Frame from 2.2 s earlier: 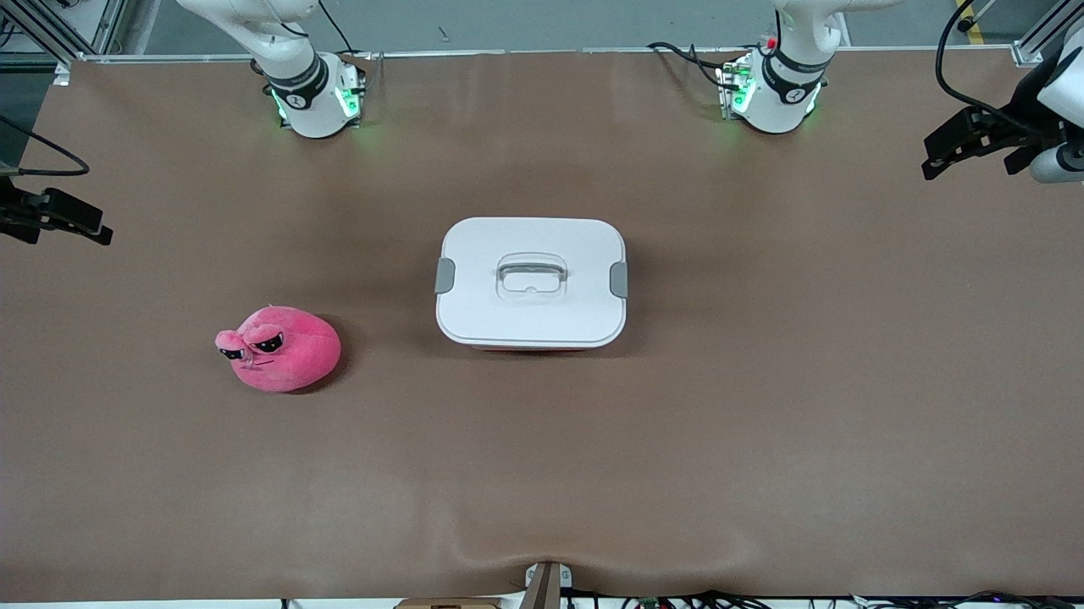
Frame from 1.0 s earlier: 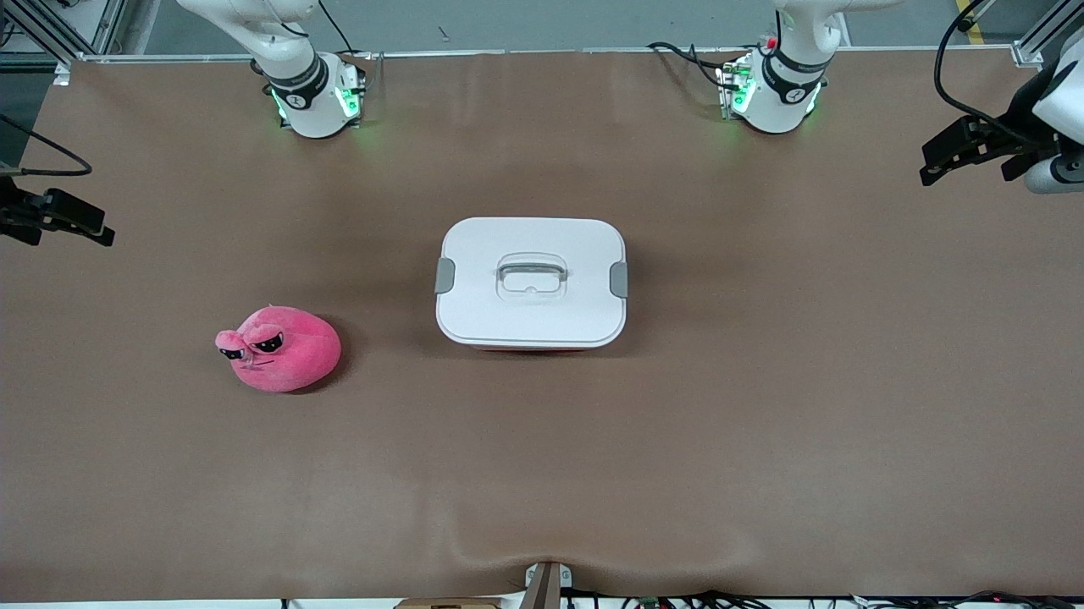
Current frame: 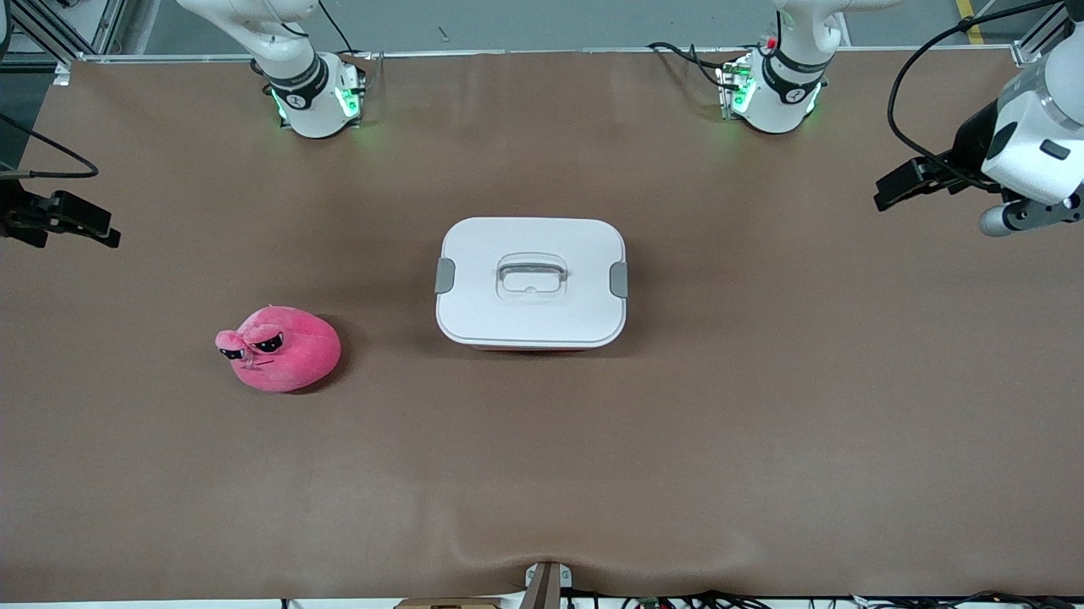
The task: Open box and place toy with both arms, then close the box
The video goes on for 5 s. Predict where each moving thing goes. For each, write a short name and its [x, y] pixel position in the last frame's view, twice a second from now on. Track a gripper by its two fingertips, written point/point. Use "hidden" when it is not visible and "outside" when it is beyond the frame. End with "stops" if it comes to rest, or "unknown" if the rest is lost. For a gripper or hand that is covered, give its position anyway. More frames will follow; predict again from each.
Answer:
robot's left gripper: [879, 205]/[944, 189] [823, 218]/[884, 197] [753, 231]/[807, 202] [681, 244]/[719, 202] [650, 263]/[663, 210] [620, 262]/[628, 209] [583, 266]/[585, 218] [552, 263]/[549, 218] [543, 277]/[541, 234] [532, 286]/[533, 244] [528, 285]/[529, 253]
robot's right gripper: [48, 241]/[116, 241] [121, 295]/[183, 290] [179, 342]/[235, 336] [209, 331]/[262, 325] [225, 327]/[276, 319] [230, 333]/[274, 326] [242, 334]/[271, 330] [246, 334]/[268, 331] [256, 332]/[259, 332] [249, 332]/[251, 331] [228, 327]/[230, 327]

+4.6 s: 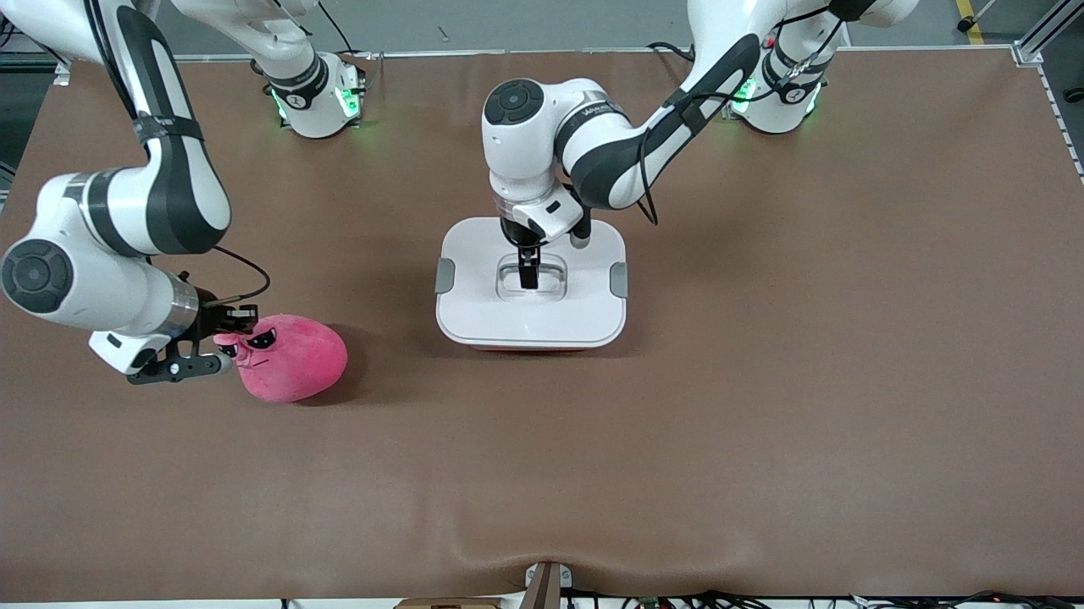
pink plush toy: [286, 357] [282, 349] [283, 347] [273, 341] [280, 335] [287, 329] [326, 310] [383, 285] [427, 267] [437, 265] [453, 270]
white box lid with grey handle: [532, 283] [532, 283] [532, 283] [532, 282] [535, 282] [539, 281] [581, 292] [644, 310] [696, 324] [707, 326] [718, 325]
robot's left gripper: [531, 286]/[531, 245] [528, 285]/[529, 254] [530, 284]/[531, 259] [529, 279]/[529, 267] [528, 275]/[528, 272] [531, 271]/[532, 268] [577, 285]/[577, 281] [659, 308]/[659, 303] [705, 321]/[706, 316] [721, 325]/[722, 321] [736, 325]/[737, 320]
robot's right gripper: [246, 328]/[247, 328] [228, 326]/[230, 326] [233, 321]/[235, 321] [226, 314]/[228, 314] [224, 309]/[225, 309] [241, 300]/[243, 299] [278, 276]/[280, 275] [325, 256]/[326, 255] [393, 236]/[394, 234] [418, 226]/[418, 224] [432, 226]/[431, 224]

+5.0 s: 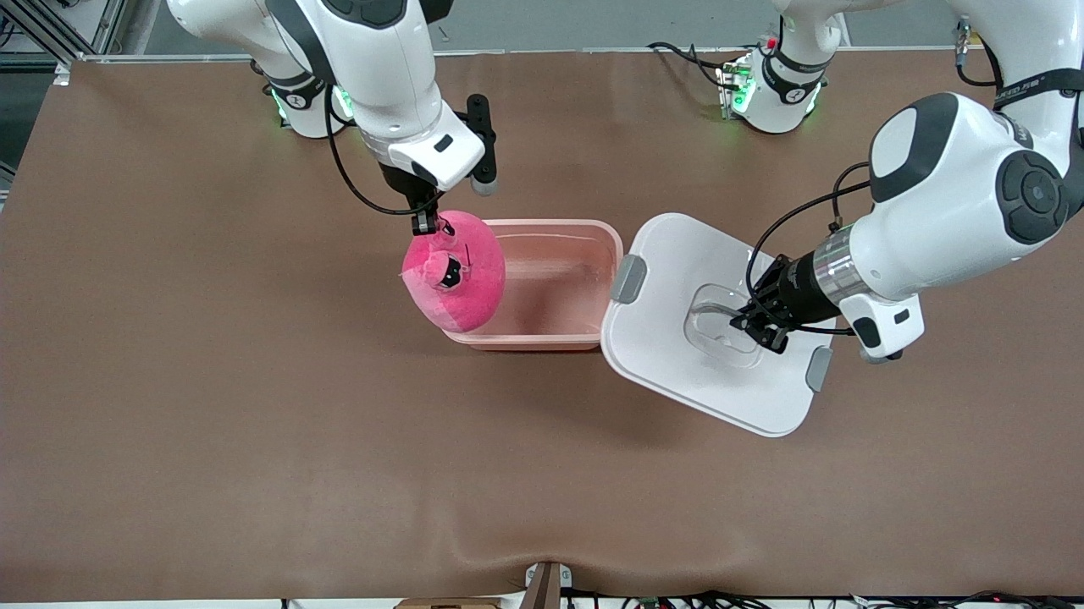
pink plush toy: [454, 271] [458, 269] [464, 269] [470, 276] [532, 286] [556, 289] [556, 289] [556, 289] [556, 289] hidden hidden
white box lid with grey handle: [718, 325] [753, 322] [755, 320] [754, 320] [757, 321] [751, 319] [724, 315] [680, 310] [635, 305] [604, 302] [577, 299]
robot's left gripper: [736, 325]/[737, 320] [772, 323]/[774, 319] [772, 322]/[773, 318] [770, 323]/[772, 319] [775, 324]/[777, 320] [769, 322]/[770, 318] [739, 315]/[740, 311] [694, 310]/[695, 306] [638, 301]/[638, 296] [594, 297]/[595, 293] [564, 287]/[564, 283]
robot's right gripper: [432, 226]/[432, 225] [439, 235]/[439, 233] [447, 231]/[447, 229] [450, 233]/[448, 224] [456, 248]/[445, 204] [411, 272]/[409, 217] [302, 293]/[327, 237] [146, 305]/[195, 254] [56, 277]/[128, 251] [61, 260]/[130, 251] [28, 233]/[95, 240]

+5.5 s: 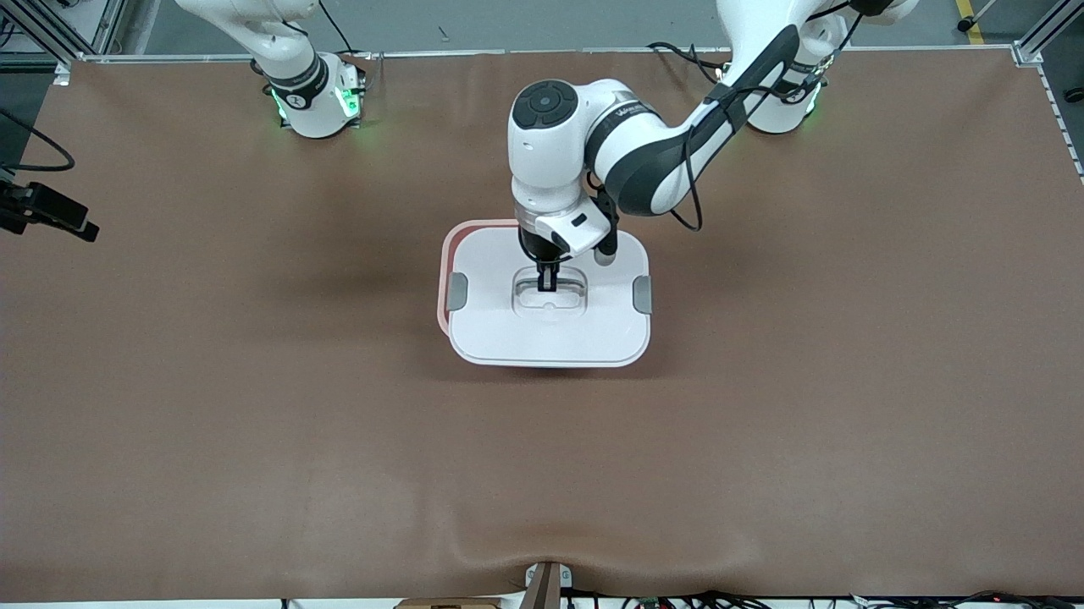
white box lid with grey handle: [549, 296] [540, 288] [532, 281] stops
robot's left gripper: [546, 288]/[546, 284] [530, 273]/[530, 270] [529, 273]/[529, 270] [529, 272]/[529, 269] [526, 269]/[526, 266] [528, 272]/[528, 269] [528, 272]/[528, 269] [523, 283]/[525, 255] [585, 288]/[598, 238] [687, 308]/[713, 258] [773, 297]/[819, 256]
robot's right gripper: [27, 229]/[93, 236] [28, 241]/[95, 246] [33, 243]/[100, 246] [27, 242]/[94, 246] [32, 243]/[98, 246] [35, 242]/[102, 246] [43, 235]/[107, 242] [57, 232]/[124, 238] stops

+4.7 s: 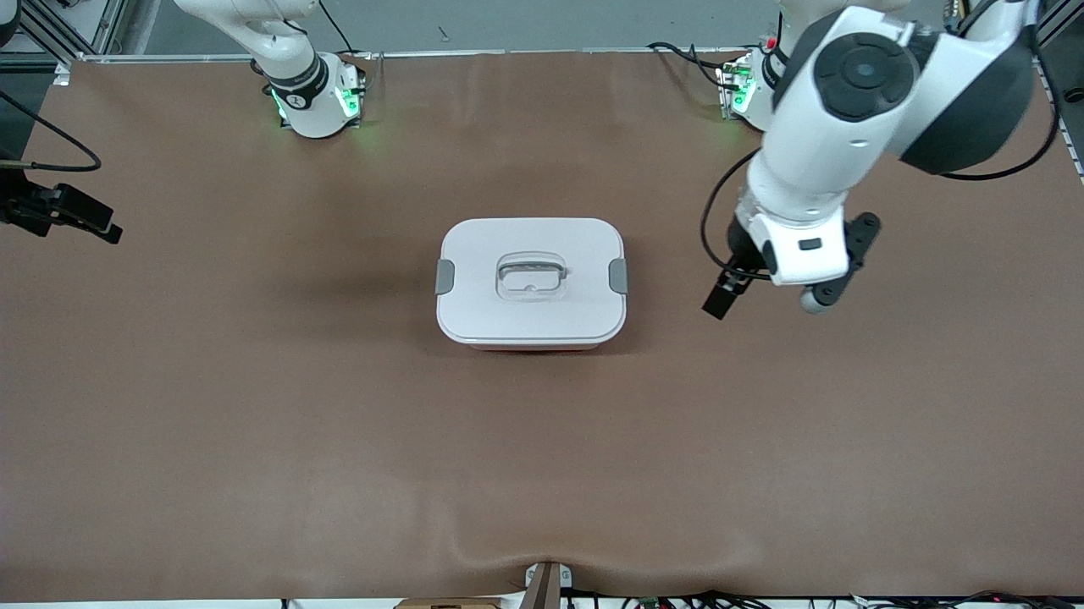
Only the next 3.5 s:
robot's left gripper: [714, 311]/[746, 263] [801, 285]/[853, 248] [884, 237]/[950, 214] [926, 204]/[998, 190] [925, 204]/[997, 191] [924, 202]/[997, 192] [915, 194]/[989, 185] [916, 193]/[990, 184]

